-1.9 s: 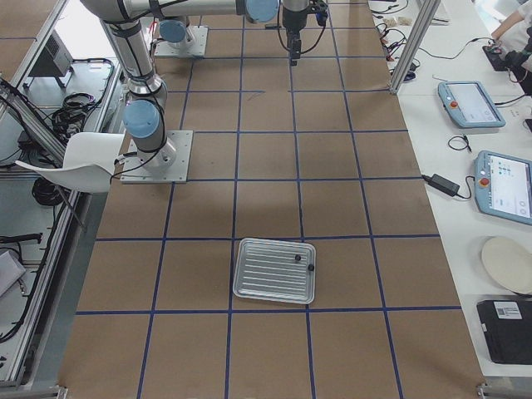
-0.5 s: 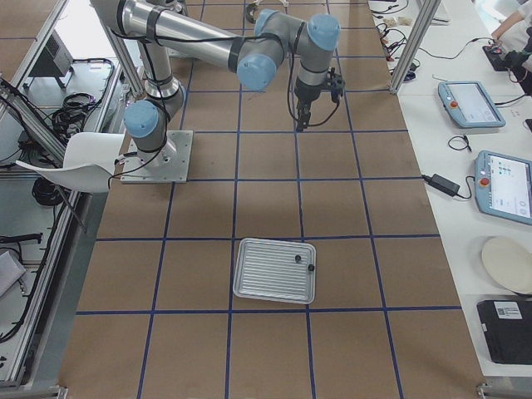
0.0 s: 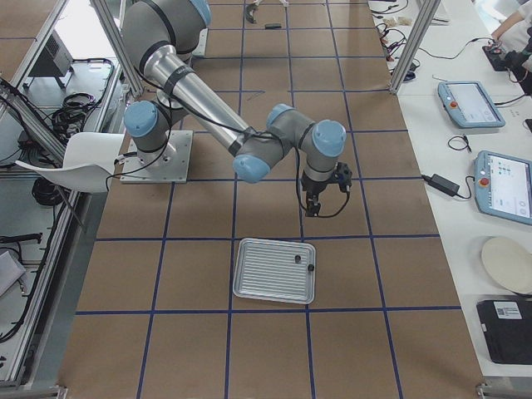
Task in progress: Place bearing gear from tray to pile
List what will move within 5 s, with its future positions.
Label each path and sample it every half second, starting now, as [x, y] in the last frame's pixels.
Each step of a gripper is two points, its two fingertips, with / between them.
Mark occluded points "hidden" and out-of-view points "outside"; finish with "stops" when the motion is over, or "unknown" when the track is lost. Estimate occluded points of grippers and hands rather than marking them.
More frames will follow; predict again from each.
small black bearing gear: [298, 259] [298, 259] [298, 259] hidden hidden hidden hidden hidden [308, 232] [303, 154] [290, 101]
robot's right gripper: [306, 188]/[309, 211] [301, 230]/[306, 253] [295, 241]/[300, 262] [294, 246]/[297, 262] [295, 248]/[298, 263] [294, 250]/[297, 263] [295, 255]/[296, 263] [295, 255]/[296, 261] [302, 223]/[302, 229] [308, 145]/[309, 150] [287, 90]/[288, 94]

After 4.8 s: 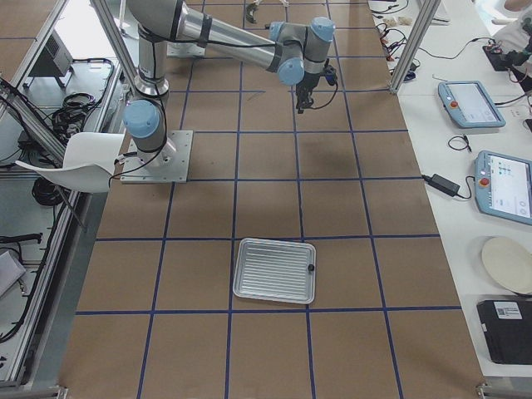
small black bearing gear: [300, 111] [279, 88] hidden hidden hidden hidden [270, 81] [270, 81] [270, 81] [277, 70] [285, 57]
robot's left gripper: outside outside outside outside/[280, 2] [276, 15]/[277, 25] [274, 43]/[273, 55] [270, 60]/[269, 72] [269, 68]/[267, 80] [270, 73]/[268, 84] [269, 78]/[268, 83] [275, 72]/[274, 75]
robot's right gripper: [298, 109]/[300, 113] [277, 79]/[277, 83] [271, 76]/[271, 80] [287, 78]/[289, 91] [308, 114]/[313, 131] [314, 159]/[319, 178] [303, 209]/[306, 231] [308, 238]/[312, 262] [308, 248]/[313, 270] [309, 253]/[313, 271] [307, 256]/[310, 273]

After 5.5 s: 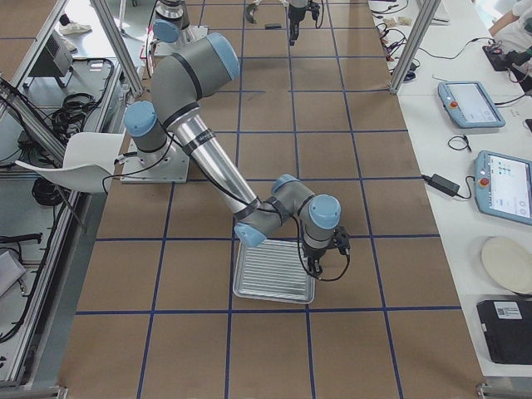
small black bearing gear: hidden hidden hidden hidden [313, 216] [301, 152] [291, 113] [282, 99] [274, 85] stops
robot's left gripper: [289, 41]/[290, 44] [287, 14]/[288, 16] [276, 6]/[276, 9] [271, 7]/[271, 9] [268, 13]/[269, 15] [267, 13]/[267, 16] [268, 7]/[268, 14] [275, 0]/[276, 8] [279, 6]/[280, 15] [279, 25]/[281, 34] [277, 47]/[277, 58]
robot's right gripper: [307, 257]/[310, 273] [306, 259]/[310, 273] [307, 261]/[309, 271] [307, 261]/[309, 267] [311, 220]/[312, 225] [301, 144]/[302, 148] [284, 96]/[285, 99] [272, 78]/[272, 82] [279, 76]/[279, 86] [300, 76]/[303, 91] [303, 53]/[307, 68]

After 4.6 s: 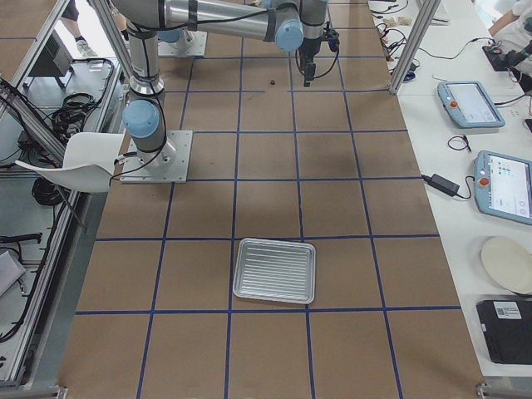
robot's left gripper: [279, 31]/[280, 41] [275, 52]/[275, 63] [272, 65]/[272, 76] [270, 71]/[270, 82] [269, 76]/[268, 85] [270, 79]/[270, 82] [278, 60]/[278, 63] [284, 24]/[284, 26] [274, 4]/[274, 7] [267, 4]/[267, 6] [267, 9]/[267, 11]
robot's right gripper: [302, 70]/[306, 85] [300, 52]/[304, 67] [295, 52]/[299, 67] [292, 51]/[296, 66] [290, 54]/[296, 69] [291, 56]/[296, 71] [291, 56]/[296, 71] [293, 56]/[298, 71] [292, 56]/[297, 71] [285, 55]/[289, 70] [287, 55]/[289, 71]

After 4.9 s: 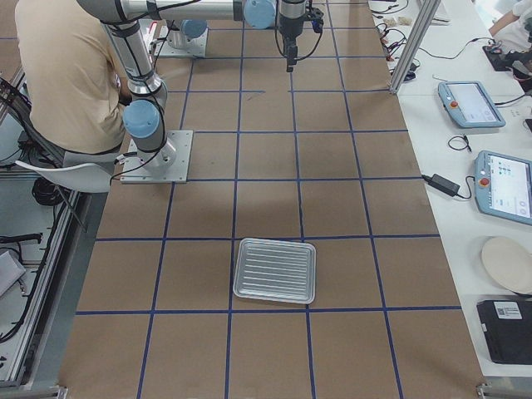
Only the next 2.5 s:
robot's left gripper: [267, 9]/[267, 11] [266, 10]/[266, 12] [266, 7]/[265, 12] outside/[274, 3] outside outside

